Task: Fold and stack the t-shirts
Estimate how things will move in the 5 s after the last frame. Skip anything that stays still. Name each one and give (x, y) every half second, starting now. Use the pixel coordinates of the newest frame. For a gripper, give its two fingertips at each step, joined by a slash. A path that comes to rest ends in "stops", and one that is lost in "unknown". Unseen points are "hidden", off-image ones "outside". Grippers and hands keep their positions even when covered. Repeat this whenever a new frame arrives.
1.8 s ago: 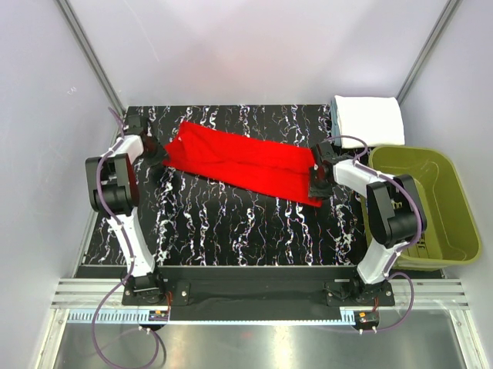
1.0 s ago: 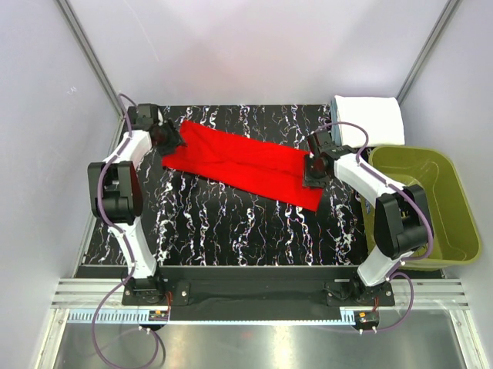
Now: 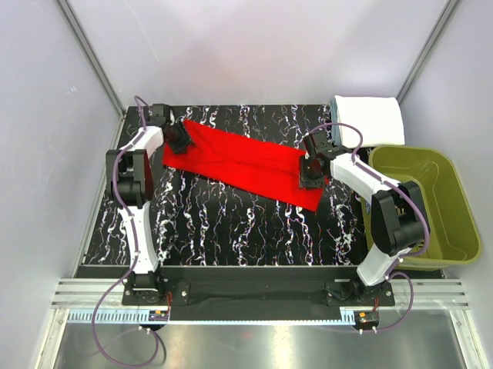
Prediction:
robot's left gripper: (188, 151)/(195, 146) (200, 143)/(200, 143) (216, 125)/(216, 125) (226, 119)/(226, 119) (217, 137)/(217, 137) (211, 138)/(211, 138) (202, 145)/(202, 145) (189, 152)/(198, 145) (205, 151)/(212, 145) (204, 149)/(212, 143) (219, 140)/(220, 138)
robot's right gripper: (299, 187)/(306, 188) (298, 186)/(305, 187) (298, 187)/(305, 187) (297, 186)/(305, 187) (297, 186)/(305, 186) (288, 177)/(296, 177) (288, 177)/(296, 178) (287, 178)/(295, 178) (255, 155)/(255, 155) (244, 159)/(244, 159) (252, 160)/(252, 160)

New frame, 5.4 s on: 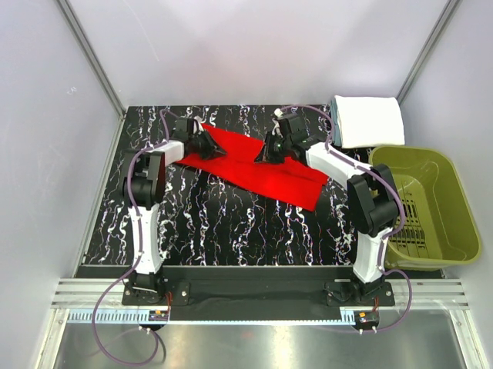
red t-shirt: (247, 163) (247, 163) (246, 162) (246, 161) (246, 163) (244, 166) (243, 168) (243, 168) (241, 180) (227, 195) (226, 197)
robot's left gripper: (225, 154)/(226, 153) (222, 154)/(227, 149) (192, 154)/(199, 148) (189, 156)/(195, 151) (187, 142)/(194, 138) (181, 132)/(188, 126) (234, 169)/(240, 166) (250, 188)/(255, 186) (233, 203)/(240, 202) (191, 210)/(202, 206) (193, 147)/(203, 143)
robot's right gripper: (256, 161)/(256, 161) (262, 160)/(262, 160) (283, 182)/(283, 182) (302, 201)/(302, 201) (287, 214)/(287, 214) (277, 203)/(277, 203) (286, 188)/(287, 188) (290, 188)/(291, 188) (291, 188)/(293, 188) (275, 204)/(286, 205) (271, 214)/(282, 214)

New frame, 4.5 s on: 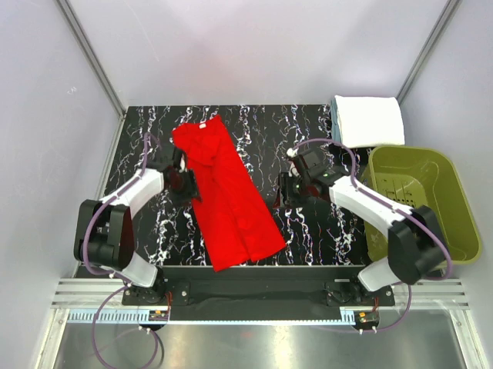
red t-shirt: (226, 197) (226, 197) (228, 188) (231, 177) (231, 179) (231, 180) stops
robot's left gripper: (190, 206)/(202, 201) (194, 146)/(203, 142) (205, 141)/(213, 136) (217, 132)/(223, 126) (191, 154)/(203, 148) (195, 221)/(209, 215) (199, 231)/(211, 226) (202, 235)/(213, 230) (201, 243)/(211, 238) (198, 252)/(212, 245) (207, 251)/(208, 251)
robot's right gripper: (274, 206)/(285, 206) (271, 214)/(282, 214) (265, 199)/(275, 200) (259, 195)/(269, 196) (267, 210)/(280, 211) (272, 229)/(283, 232) (270, 233)/(275, 235) (270, 238)/(270, 238) (270, 244)/(270, 244) stops

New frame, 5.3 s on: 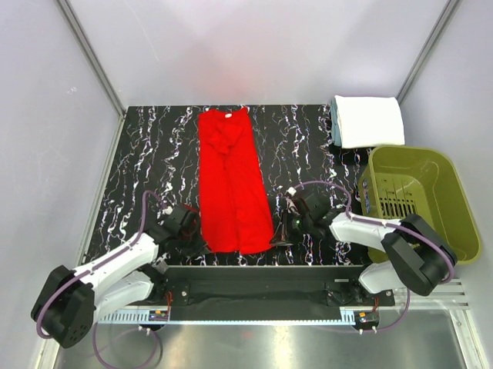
red t-shirt: (233, 184) (230, 175) (230, 164) (230, 158) (230, 155) (227, 152) (227, 152) (227, 153) (227, 153) (231, 166) (235, 178)
robot's left gripper: (210, 250)/(210, 250) (211, 230)/(211, 230) (211, 190)/(211, 190) (205, 170)/(205, 170) (202, 163)/(202, 163) (198, 158)/(201, 155) (195, 157)/(203, 152) (192, 181)/(203, 176) (196, 187)/(196, 187) (200, 203)/(200, 203) (192, 205)/(205, 200)
robot's right gripper: (271, 243)/(271, 243) (260, 219)/(260, 219) (256, 180)/(256, 180) (256, 164)/(256, 164) (254, 156)/(254, 156) (251, 151)/(253, 151) (254, 146)/(261, 146) (260, 178)/(269, 179) (259, 187)/(265, 188) (269, 202)/(269, 202) (269, 206)/(279, 208)

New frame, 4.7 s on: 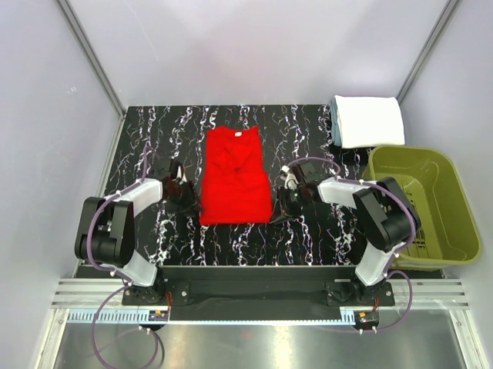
robot's left gripper: (195, 216)/(204, 211) (193, 183)/(206, 179) (197, 182)/(208, 180) (204, 180)/(204, 180) (204, 176)/(204, 176) (199, 166)/(199, 166) (198, 166)/(203, 164) (184, 190)/(194, 185) (194, 213)/(204, 206) (200, 212)/(202, 210) (204, 217)/(204, 217)
robot's right gripper: (271, 220)/(275, 221) (266, 179)/(276, 180) (265, 180)/(274, 179) (265, 179)/(270, 179) (266, 178)/(266, 178) (265, 165)/(265, 165) (263, 165)/(268, 165) (265, 182)/(281, 186) (258, 205)/(270, 209) (258, 208)/(263, 211) (266, 217)/(266, 217)

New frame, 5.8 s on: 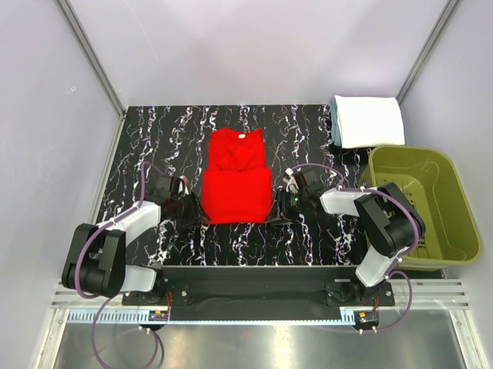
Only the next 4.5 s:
red t-shirt: (236, 178) (236, 178) (236, 178) (236, 178) (236, 178) (239, 183) (245, 195) (251, 205) (252, 198) (251, 184)
robot's left gripper: (201, 225)/(210, 221) (205, 222)/(213, 217) (202, 225)/(212, 217) (204, 225)/(212, 215) (203, 224)/(210, 216) (204, 223)/(204, 223) (210, 238)/(210, 238) (217, 250)/(217, 250) (218, 221)/(218, 221) (219, 166)/(219, 166)
robot's right gripper: (266, 221)/(272, 223) (267, 222)/(269, 223) (268, 223)/(268, 223) (267, 223)/(267, 223) (267, 223)/(267, 223) (269, 225)/(269, 225) (280, 236)/(280, 236) (288, 248)/(288, 248) (285, 229)/(285, 229) (284, 178)/(284, 178)

